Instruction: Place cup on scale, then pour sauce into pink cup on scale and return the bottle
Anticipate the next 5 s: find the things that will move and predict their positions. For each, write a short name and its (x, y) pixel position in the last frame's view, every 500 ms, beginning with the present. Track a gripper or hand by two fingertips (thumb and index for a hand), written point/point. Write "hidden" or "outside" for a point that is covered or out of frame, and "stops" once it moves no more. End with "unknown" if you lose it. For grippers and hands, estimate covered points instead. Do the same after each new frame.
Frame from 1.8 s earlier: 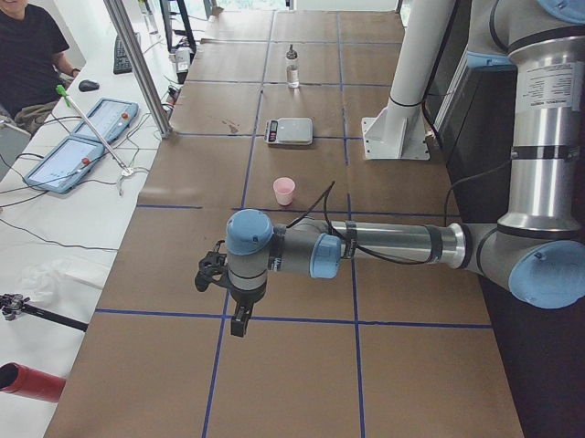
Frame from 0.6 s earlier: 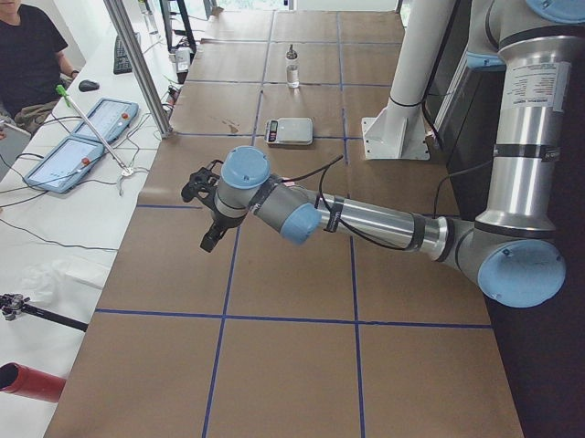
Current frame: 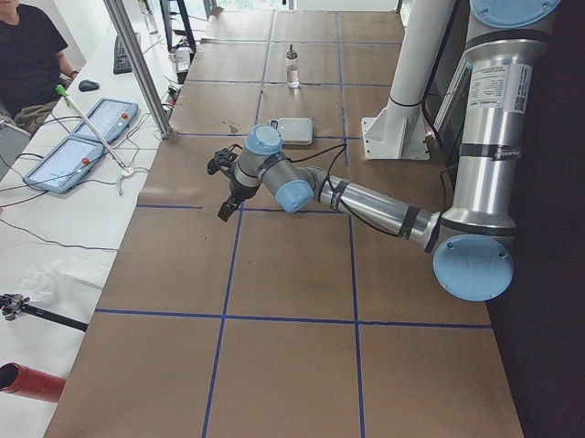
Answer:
pink cup: hidden hidden (284, 191) (284, 191) (284, 191) (284, 191) (284, 191) (284, 178) (284, 162) (287, 138) (290, 116)
hand on the left: outside outside (23, 138)/(24, 144) (16, 134)/(17, 141) (10, 130)/(10, 137) (5, 127)/(4, 134) stops
robot's left gripper: (226, 219)/(242, 200) (252, 205)/(257, 184) (268, 200)/(269, 180) (273, 201)/(272, 181) (279, 204)/(279, 184) (284, 204)/(283, 185) (285, 201)/(285, 192) (287, 196)/(287, 195) (285, 166)/(285, 165) (283, 130)/(282, 130) (294, 122)/(294, 121)

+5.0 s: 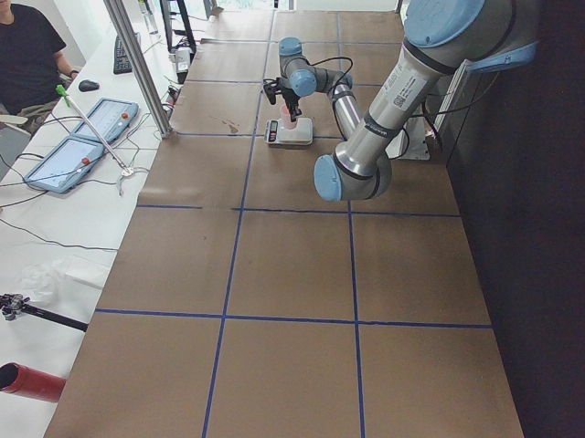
robot's left gripper: (293, 121)/(293, 121) (298, 124)/(297, 124) (299, 128)/(298, 125) (302, 124)/(297, 109) (274, 116)/(270, 98) (248, 135)/(248, 116) (241, 136)/(242, 118) (239, 140)/(240, 121) (227, 178)/(237, 159) (219, 221)/(235, 202) (220, 233)/(236, 213)
robot's right gripper: (277, 9)/(277, 2) (277, 9)/(277, 3) (277, 9)/(277, 3) (276, 8)/(276, 3) (275, 5)/(277, 0) (290, 15)/(292, 11) (299, 25)/(302, 20) (306, 51)/(308, 43) (303, 66)/(305, 58) (299, 72)/(301, 63) (296, 77)/(297, 67)

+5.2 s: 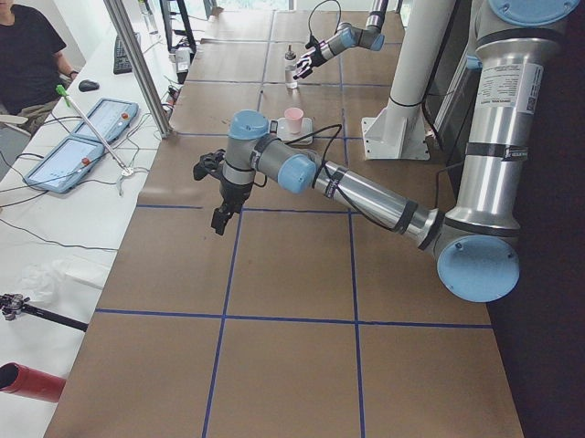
clear glass sauce bottle: (292, 68) (292, 68) (292, 68) (291, 68) (289, 67) (284, 63) (279, 61) (281, 69) (283, 75) stops
hand on the left: (5, 125)/(5, 130) (9, 129)/(10, 134) (13, 133)/(15, 139) (15, 135)/(18, 141) outside outside (5, 124)/(4, 129) (5, 124)/(4, 129) (5, 124)/(4, 129) (7, 127)/(6, 133) (11, 131)/(10, 139)
robot's left gripper: (220, 233)/(237, 213) (220, 233)/(237, 214) (220, 233)/(236, 213) (220, 232)/(236, 213) (220, 231)/(236, 211) (225, 236)/(239, 215) (233, 273)/(249, 251) (229, 297)/(247, 273) (228, 304)/(247, 280) stops
robot's right gripper: (295, 78)/(296, 68) (294, 78)/(295, 67) (292, 76)/(293, 65) (289, 75)/(290, 64) (285, 70)/(286, 62) (280, 63)/(279, 53) (276, 68)/(272, 57) (276, 79)/(269, 66) (282, 85)/(276, 72) (281, 83)/(276, 72) (278, 82)/(274, 73)

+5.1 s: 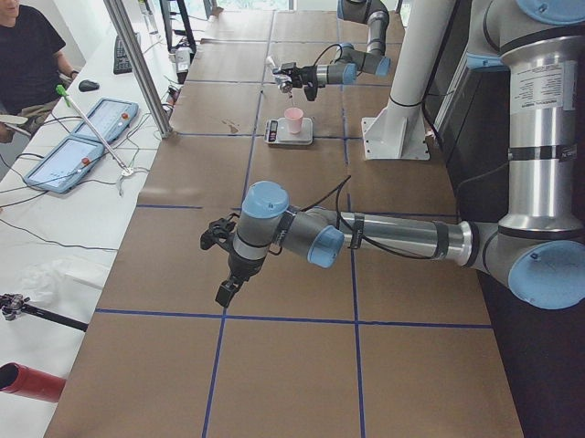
clear glass sauce bottle: (281, 77) (280, 76) (280, 75) (282, 75) (285, 74) (288, 74) (289, 71) (288, 66) stops
hand on the left: (12, 132)/(11, 141) (28, 120)/(31, 126) (45, 107)/(51, 111) (50, 104)/(56, 107) stops
robot's left gripper: (225, 304)/(244, 280) (224, 303)/(244, 279) (222, 303)/(242, 279) (220, 301)/(240, 277) (220, 302)/(240, 278) (220, 299)/(240, 275) (219, 295)/(239, 270) (219, 292)/(240, 268) stops
robot's right gripper: (278, 81)/(274, 73) (275, 74)/(271, 68) (275, 78)/(271, 68) (279, 87)/(274, 74) (284, 90)/(279, 76) (287, 86)/(283, 74) (285, 75)/(283, 66) (283, 72)/(284, 65) stops

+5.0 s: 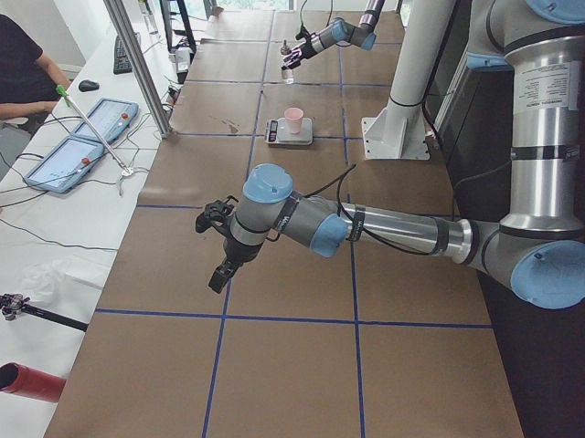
hand on the left: (51, 103)/(57, 106) (51, 103)/(57, 106) (51, 103)/(57, 106) (47, 93)/(52, 98) (42, 79)/(46, 88) (37, 68)/(40, 80) (37, 68)/(37, 80) (31, 70)/(35, 81) (24, 71)/(34, 81) (20, 69)/(32, 79) (30, 76)/(40, 85)
robot's right gripper: (283, 69)/(285, 62) (284, 69)/(285, 62) (285, 70)/(286, 63) (285, 71)/(286, 64) (286, 72)/(288, 62) (289, 74)/(291, 64) (303, 73)/(303, 64) (321, 63)/(322, 53) (316, 45)/(317, 33) (301, 23)/(299, 12) (290, 9)/(286, 2)

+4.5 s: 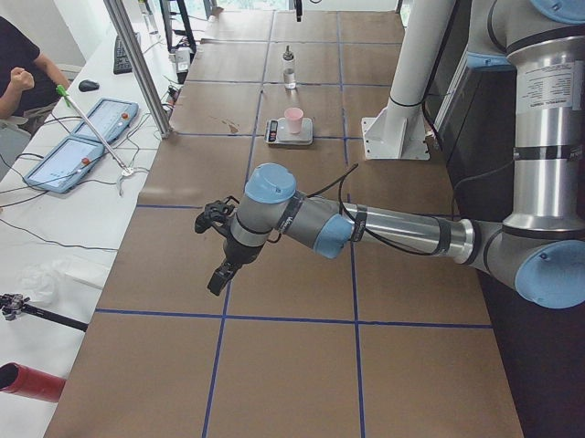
hand on the left: (20, 69)/(32, 78) (30, 77)/(40, 85) (40, 84)/(48, 91) (48, 84)/(56, 91) (52, 75)/(62, 82) (45, 67)/(54, 74) (40, 63)/(49, 70) (40, 62)/(47, 70) (40, 62)/(46, 69) (43, 72)/(49, 80) (46, 85)/(54, 92)
hand on the right: outside outside outside outside (53, 89)/(58, 99) (45, 93)/(52, 102) (39, 84)/(48, 90) (36, 64)/(46, 68) (33, 45)/(43, 46) (51, 52)/(60, 53) (75, 73)/(81, 74)
robot's left gripper: (216, 292)/(237, 268) (220, 301)/(241, 277) (230, 331)/(252, 303) (231, 339)/(251, 310) (244, 334)/(254, 302) (258, 324)/(266, 292) stops
robot's right gripper: (300, 22)/(298, 11) (289, 9)/(286, 1) (286, 10)/(283, 3) (286, 11)/(284, 3) (287, 11)/(285, 4) (287, 11)/(286, 4) (291, 11)/(290, 4) stops

